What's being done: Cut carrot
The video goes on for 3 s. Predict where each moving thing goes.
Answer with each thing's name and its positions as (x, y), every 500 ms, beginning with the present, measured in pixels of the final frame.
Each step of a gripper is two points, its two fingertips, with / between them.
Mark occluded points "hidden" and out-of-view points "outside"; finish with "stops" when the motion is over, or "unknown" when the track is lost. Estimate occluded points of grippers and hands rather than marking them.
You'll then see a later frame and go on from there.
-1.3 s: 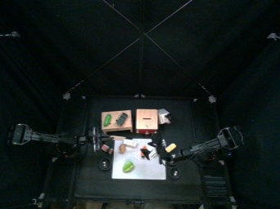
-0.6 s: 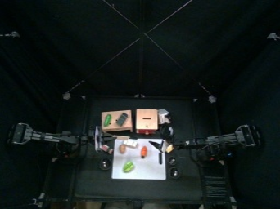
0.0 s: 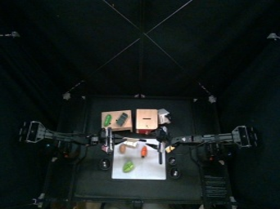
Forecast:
toy knife with black handle: (135, 140) (140, 140) (140, 140) (140, 140) (141, 142) stops
left gripper: (127, 139)/(127, 140) (132, 140)/(132, 142) (131, 139)/(132, 141) (130, 139)/(133, 143) (129, 141)/(131, 145) (130, 140)/(133, 144) (132, 139)/(134, 142)

